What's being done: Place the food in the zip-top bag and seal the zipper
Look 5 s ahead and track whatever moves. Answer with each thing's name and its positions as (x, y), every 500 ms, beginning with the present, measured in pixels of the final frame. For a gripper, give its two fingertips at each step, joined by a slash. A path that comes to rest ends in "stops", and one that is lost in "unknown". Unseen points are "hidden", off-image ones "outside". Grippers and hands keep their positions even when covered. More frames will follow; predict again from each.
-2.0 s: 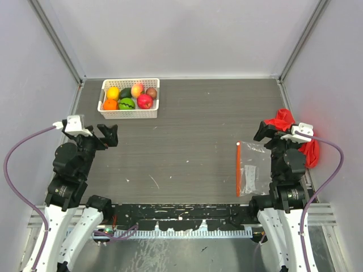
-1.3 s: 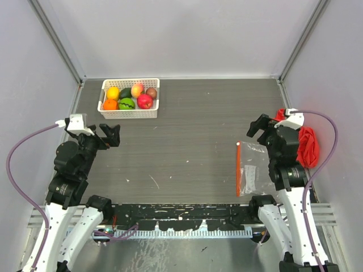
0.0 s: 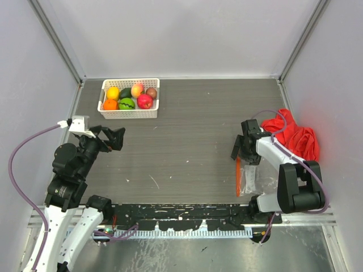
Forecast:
clear zip-top bag with orange zipper: (264, 169) (261, 169) (254, 164) (235, 154) (226, 152) (217, 149) (215, 148) (214, 148) (214, 147) (212, 146) (207, 145)
robot's left gripper: (103, 125)/(124, 127) (109, 126)/(129, 129) (127, 129)/(143, 130) (154, 139)/(167, 140) (168, 145)/(180, 144) (179, 152)/(187, 151) (185, 154)/(192, 152) (187, 154)/(194, 152) (192, 154)/(197, 152) (195, 152)/(196, 152) (190, 150)/(190, 150)
robot's right gripper: (235, 159)/(250, 164) (241, 161)/(243, 161) (234, 152)/(234, 153) (213, 145)/(213, 145) (200, 143)/(200, 143) (195, 141)/(195, 141) (193, 140)/(193, 140) (193, 140)/(193, 140) (192, 140)/(193, 140) (192, 140)/(193, 141) (191, 144)/(196, 144)

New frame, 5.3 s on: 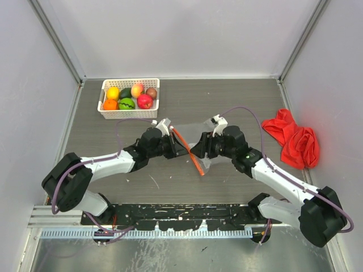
clear zip-top bag with orange zipper: (204, 145) (205, 144) (206, 143) (206, 143) (206, 143) (202, 143) (198, 143) (193, 143) (191, 141) (190, 140) (190, 136)
robot's left gripper: (188, 151)/(189, 151) (188, 152)/(188, 152) (188, 152)/(188, 152) (187, 152)/(187, 152) (184, 152)/(188, 151) (182, 150)/(186, 147) (182, 148)/(183, 148) (174, 149)/(175, 149) (174, 150)/(175, 150) (173, 149)/(174, 149) (169, 151)/(169, 151)
robot's right gripper: (191, 150)/(200, 148) (188, 159)/(198, 152) (189, 157)/(198, 152) (197, 150)/(198, 150) (194, 150)/(194, 150) (190, 152)/(191, 152) (191, 151)/(192, 151) (192, 150)/(194, 150) (181, 151)/(191, 146) (182, 149)/(188, 146) (197, 135)/(198, 134)

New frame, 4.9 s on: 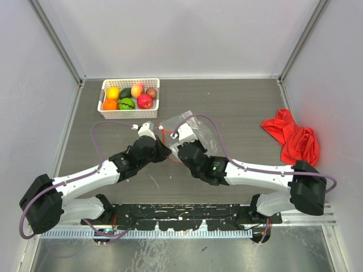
clear zip-top bag with orange zipper: (189, 138) (197, 132) (199, 135) (199, 139) (203, 138) (209, 138) (213, 138) (213, 138) (213, 138) (211, 139) (210, 139)
robot's left gripper: (170, 150)/(170, 150) (174, 146)/(174, 145) (181, 146)/(181, 146) (182, 149)/(182, 149) (184, 147)/(185, 147) (186, 145)/(190, 144) (173, 135)/(182, 132) (135, 107)/(150, 102) (132, 106)/(148, 101) (137, 103)/(153, 98) (136, 105)/(151, 101)
robot's right gripper: (191, 139)/(193, 138) (206, 131)/(207, 130) (204, 136)/(207, 135) (203, 136)/(205, 136) (217, 132)/(217, 132) (212, 135)/(213, 135) (210, 136)/(211, 135) (210, 135)/(210, 135) (209, 135)/(210, 135) (208, 136)/(208, 136) (206, 137)/(206, 137)

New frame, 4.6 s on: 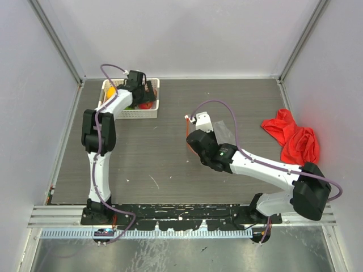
clear zip-top bag with orange zipper: (210, 139) (210, 139) (209, 139) (209, 138) (208, 137) (207, 138) (207, 140) (206, 139) (206, 138) (203, 138) (199, 143)
red apple: (145, 102) (143, 103) (145, 106) (149, 111) (166, 122) (174, 128) (180, 133) (183, 140) (184, 143) (184, 142) (181, 142)
robot's left gripper: (137, 105)/(153, 100) (137, 106)/(151, 102) (135, 103)/(149, 99) (144, 115)/(157, 108) (162, 125)/(173, 119) (175, 133)/(185, 129) (179, 135)/(189, 132) (178, 143)/(190, 139) (180, 145)/(193, 145) (179, 142)/(192, 149) (175, 140)/(188, 148)
robot's right gripper: (207, 136)/(207, 136) (206, 137)/(206, 137) (206, 137)/(206, 137) (205, 135)/(205, 135) (203, 135)/(203, 135) (201, 135)/(201, 135) (199, 136)/(199, 135) (195, 136)/(195, 136) (192, 136)/(193, 136) (191, 135)/(191, 135) (188, 138)/(188, 137)

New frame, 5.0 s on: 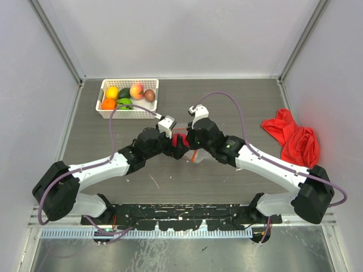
clear zip-top bag with orange zipper: (199, 144) (199, 146) (200, 146) (198, 145) (196, 143) (194, 140) (191, 137) (190, 134) (190, 131) (199, 128) (202, 129)
red apple: (180, 142) (181, 142) (192, 151) (204, 151) (208, 150) (201, 148) (196, 146) (194, 142) (195, 139) (207, 139) (208, 139)
robot's left gripper: (175, 140)/(188, 148) (172, 141)/(187, 146) (173, 140)/(189, 145) (166, 137)/(183, 140) (165, 143)/(177, 141) (175, 138)/(175, 138) (177, 129)/(177, 129) (177, 126)/(177, 126) (172, 123)/(172, 123) (181, 123)/(182, 124) (180, 118)/(186, 119)
robot's right gripper: (187, 138)/(187, 138) (184, 139)/(184, 139) (187, 139)/(187, 139) (187, 139)/(188, 139) (188, 139)/(188, 139) (192, 138)/(193, 138) (192, 126)/(196, 125) (192, 121)/(194, 120) (207, 109)/(208, 109) (214, 108)/(215, 108) (216, 111)/(217, 111)

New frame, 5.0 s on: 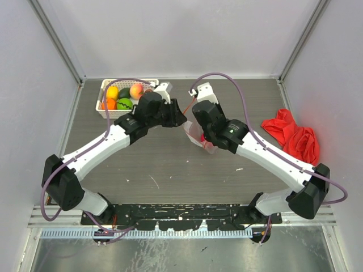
clear zip-top bag with orange zipper: (202, 129) (202, 128) (202, 127) (202, 127) (202, 127) (201, 127) (200, 127) (202, 126) (202, 126) (197, 127) (195, 127)
red apple: (208, 139) (206, 138) (206, 137) (207, 137) (207, 137) (205, 136) (204, 136) (207, 137) (207, 137) (203, 137) (201, 137)
small green toy watermelon: (124, 105) hidden (124, 105) (124, 105) (126, 105) (128, 105) (130, 105) (135, 104) (143, 104) (154, 103) (158, 105)
robot's left gripper: (180, 118)/(186, 119) (161, 110)/(176, 107) (133, 104)/(151, 99) (122, 106)/(140, 101) (118, 105)/(136, 103) (119, 108)/(136, 106) (122, 108)/(137, 106) (125, 99)/(140, 95) (138, 102)/(150, 95) (155, 105)/(165, 98) (154, 106)/(163, 100)
robot's right gripper: (216, 111)/(217, 111) (212, 111)/(213, 110) (207, 109)/(208, 109) (204, 111)/(205, 111) (202, 111)/(202, 111) (201, 110)/(202, 110) (204, 109)/(205, 109) (212, 105)/(213, 105) (207, 108)/(207, 108) (198, 107)/(198, 107) (193, 111)/(195, 110)

